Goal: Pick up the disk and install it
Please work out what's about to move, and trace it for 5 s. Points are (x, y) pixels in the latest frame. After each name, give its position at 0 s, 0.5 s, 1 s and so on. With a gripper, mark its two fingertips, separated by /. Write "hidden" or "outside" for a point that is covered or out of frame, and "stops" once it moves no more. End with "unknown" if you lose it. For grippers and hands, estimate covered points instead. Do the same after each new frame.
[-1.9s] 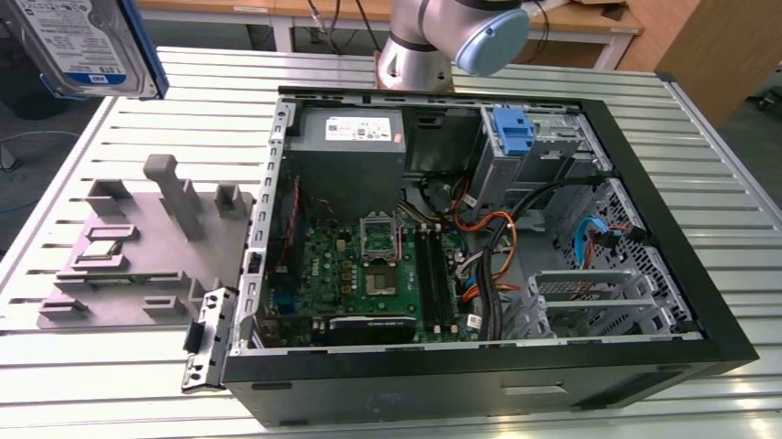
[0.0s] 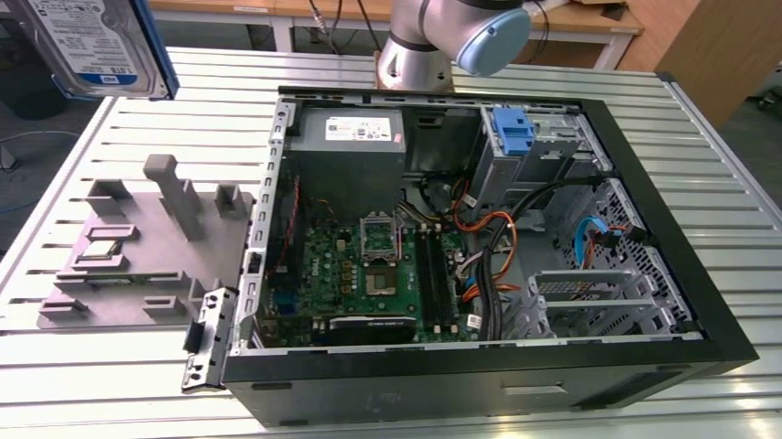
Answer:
hard disk in blue caddy: (93, 30) (103, 30) (116, 30) (128, 31) (140, 32) (154, 32) (168, 33) (186, 33) (205, 34) (226, 34) (249, 34)

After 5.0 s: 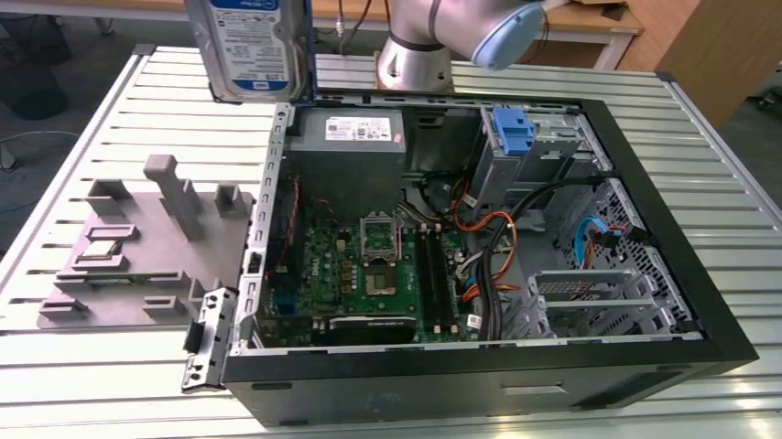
hard disk in blue caddy: (249, 34) (274, 35) (298, 35) (320, 35) (330, 36) (340, 36) (350, 36) (355, 37) (358, 37) (362, 38) (372, 39)
gripper: outside outside outside outside outside outside outside outside outside outside outside/(383, 1)

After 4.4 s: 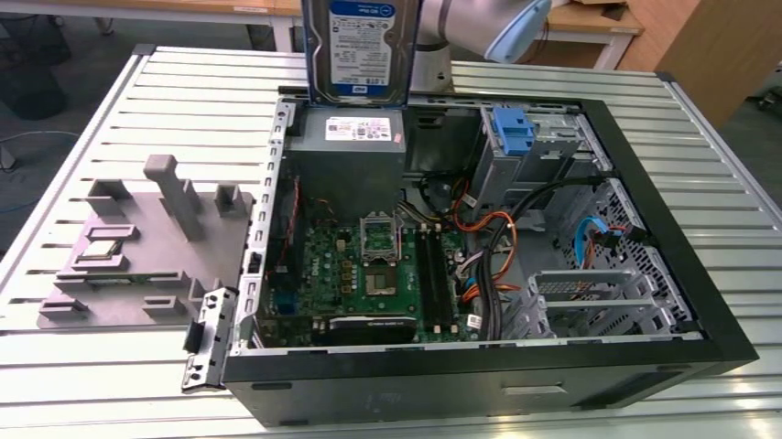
hard disk in blue caddy: (360, 38) (370, 38) (379, 39) (389, 40) (396, 41) (398, 43) (401, 49) (403, 55) (404, 63) (405, 69) (406, 73)
gripper: outside outside/(378, 1) outside/(392, 2) outside/(396, 2) outside/(400, 3) outside/(402, 6) outside/(404, 11) (403, 3)/(405, 18) (404, 11)/(407, 26) (405, 17)/(408, 33) (406, 21)/(408, 38)

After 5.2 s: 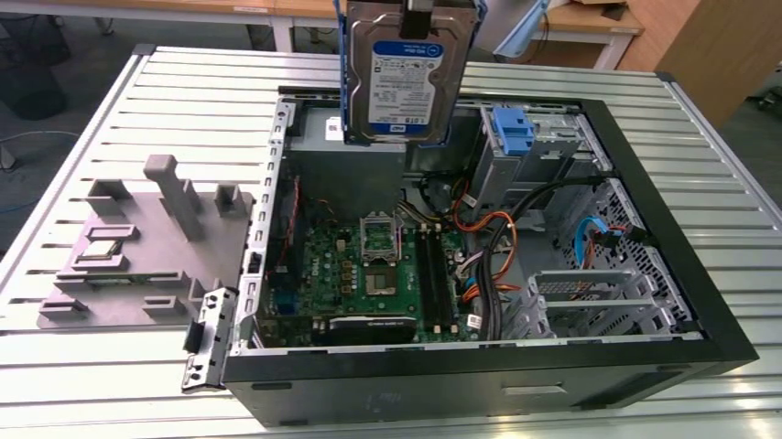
gripper: (406, 22)/(409, 39) (407, 26)/(409, 43) (408, 29)/(410, 46) (408, 31)/(411, 49) (408, 33)/(411, 50) (409, 34)/(411, 52) (409, 35)/(411, 53) stops

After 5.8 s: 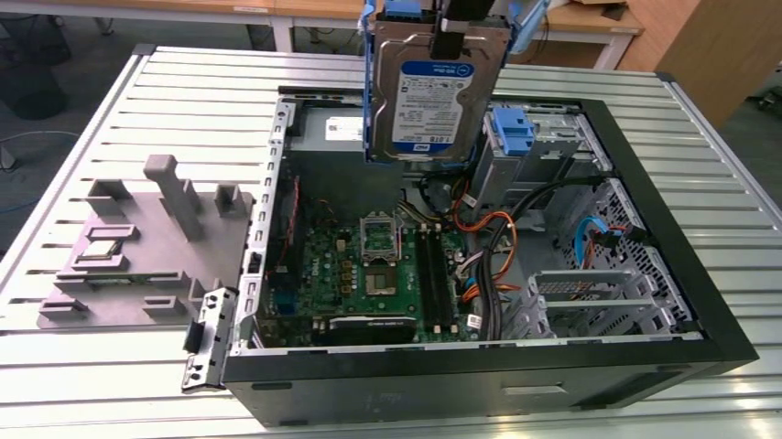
hard disk in blue caddy: (434, 91) (441, 100) (448, 109) (453, 120) (458, 130) (463, 144) (468, 158) (471, 166) (473, 171) stops
gripper: (437, 41)/(441, 60) (444, 50)/(448, 69) (450, 60)/(455, 80) (455, 71)/(460, 92) (460, 82)/(465, 105) (464, 94)/(471, 118) (469, 108)/(476, 133) (473, 118)/(480, 145) stops

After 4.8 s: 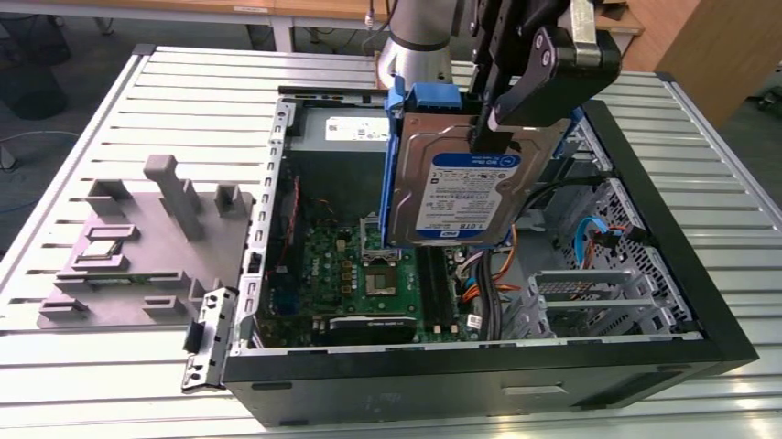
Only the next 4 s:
hard disk in blue caddy: (473, 172) (475, 175) (476, 180) (478, 185) (484, 187) (496, 187) (514, 187) (531, 188) (544, 188)
gripper: (474, 121)/(481, 148) (474, 122)/(481, 150) (477, 129)/(484, 157) (479, 134)/(486, 163) (484, 135)/(492, 164) (499, 135)/(508, 164) (518, 136)/(527, 165) (537, 137)/(548, 165) (545, 137)/(556, 165)

